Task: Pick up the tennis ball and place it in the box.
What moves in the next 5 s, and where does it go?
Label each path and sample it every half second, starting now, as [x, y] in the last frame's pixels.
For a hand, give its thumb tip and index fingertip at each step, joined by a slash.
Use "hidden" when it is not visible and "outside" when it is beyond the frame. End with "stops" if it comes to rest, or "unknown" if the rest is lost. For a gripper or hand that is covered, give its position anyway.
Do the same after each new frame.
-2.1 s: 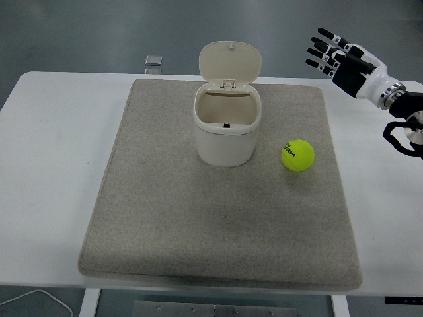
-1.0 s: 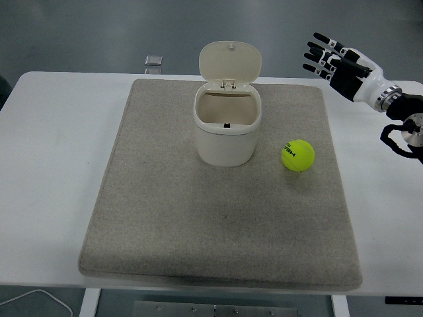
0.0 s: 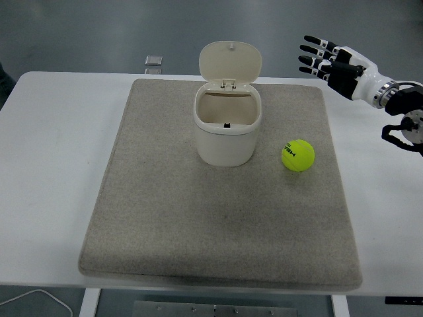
black and white robot hand: [299, 58]/[305, 38] [293, 70]/[297, 44] [290, 84]/[290, 53] [298, 111]/[289, 73] [305, 140]/[288, 99] [301, 165]/[282, 122] [307, 169]/[289, 127] [299, 171]/[281, 129] [291, 174]/[274, 137] [292, 171]/[277, 146] [292, 170]/[280, 147]

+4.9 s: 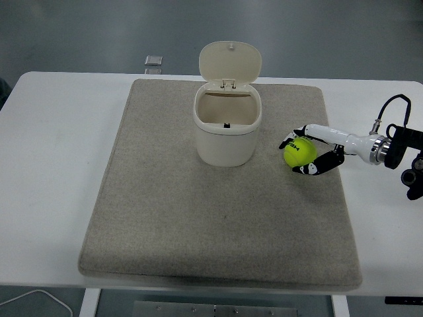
yellow tennis ball: [300, 153] [300, 152] [306, 133] [304, 96] [255, 89] [233, 93] [235, 99] [235, 116] [238, 126] stops
black and white robot hand: [292, 170]/[280, 147] [292, 169]/[280, 148] [297, 149]/[286, 129] [293, 112]/[280, 90] [245, 107]/[230, 84] [223, 110]/[209, 87] [224, 113]/[211, 89] [225, 115]/[207, 83] [248, 111]/[226, 78] [289, 110]/[265, 73] [324, 104]/[305, 68]

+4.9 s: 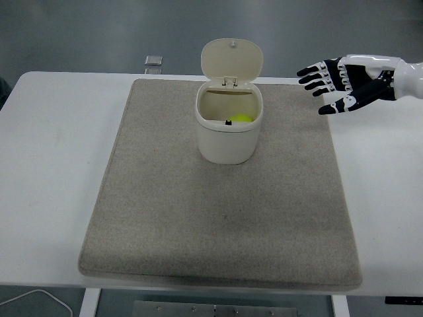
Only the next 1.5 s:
black and white robot hand: [319, 111]/[297, 74] [346, 80]/[334, 47] [347, 54]/[346, 28] [319, 42]/[323, 25]

